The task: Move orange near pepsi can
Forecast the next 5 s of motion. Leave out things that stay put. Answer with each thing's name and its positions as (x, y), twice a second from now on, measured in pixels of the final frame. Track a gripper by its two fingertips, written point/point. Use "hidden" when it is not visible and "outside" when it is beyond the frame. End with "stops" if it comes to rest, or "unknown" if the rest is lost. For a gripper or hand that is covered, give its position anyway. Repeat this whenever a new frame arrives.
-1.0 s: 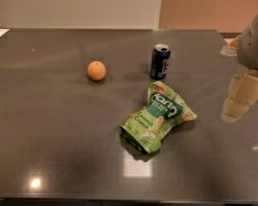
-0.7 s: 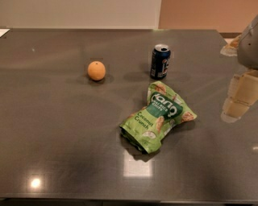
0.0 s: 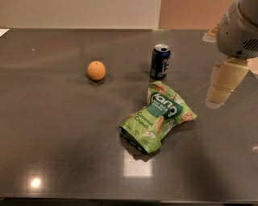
robot gripper: (213, 105)/(205, 38) (186, 91)/(178, 28) (159, 78)/(154, 23) (139, 73)/(140, 25) (121, 74)/(127, 32) (113, 79)/(120, 39) (108, 81)/(115, 42) (104, 81)/(111, 43) (98, 82)/(105, 45) (94, 83)/(102, 48) (90, 85)/(98, 50)

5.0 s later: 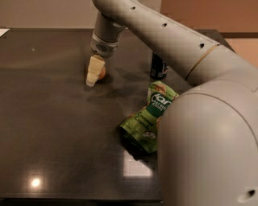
orange: (97, 71) (98, 71) (100, 71) (106, 71) (121, 70) (132, 69) (138, 68) (141, 67) stops
robot gripper: (90, 85)/(98, 50) (93, 81)/(99, 55) (96, 78)/(100, 61) (103, 76)/(106, 64) (119, 75)/(121, 63) (130, 74)/(131, 62) (137, 73)/(137, 61) (140, 72)/(140, 60) (141, 71)/(141, 60) (141, 71)/(142, 47) (141, 71)/(143, 35)

